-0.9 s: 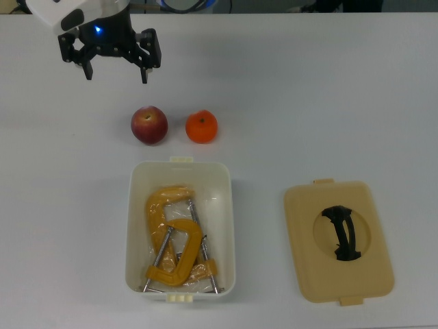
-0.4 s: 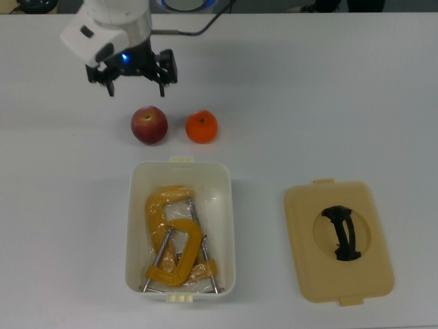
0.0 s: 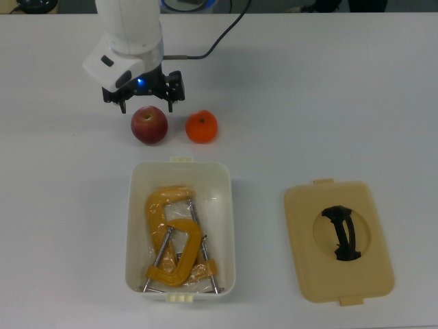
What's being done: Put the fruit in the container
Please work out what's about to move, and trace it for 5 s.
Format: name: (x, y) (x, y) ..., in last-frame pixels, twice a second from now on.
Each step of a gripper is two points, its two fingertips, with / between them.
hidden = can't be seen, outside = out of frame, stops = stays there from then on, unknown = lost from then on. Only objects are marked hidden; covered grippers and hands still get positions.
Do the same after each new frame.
red apple: (149, 125) (149, 125) (148, 127) (146, 127) (159, 151) (171, 174) (164, 198) (162, 203) stops
gripper: (127, 111)/(169, 110) (126, 116)/(165, 114) (130, 127)/(167, 124) (129, 127)/(166, 125) (135, 138)/(180, 137) (155, 177)/(197, 177) (151, 168)/(199, 169) (164, 123)/(208, 120) (175, 116)/(214, 110) (182, 122)/(218, 115) (186, 125)/(212, 120)

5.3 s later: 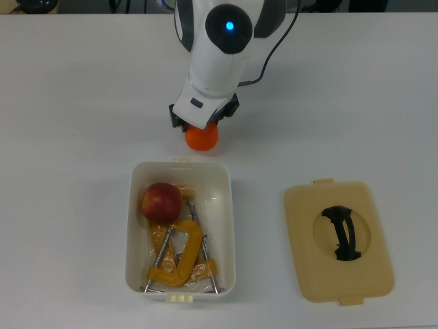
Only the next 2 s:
orange tangerine: (201, 134) (201, 141) (188, 173) (211, 205) (211, 204)
gripper: (186, 129)/(214, 124) (184, 135)/(217, 131) (172, 165)/(207, 164) (157, 155)/(205, 154) (126, 111)/(174, 111)

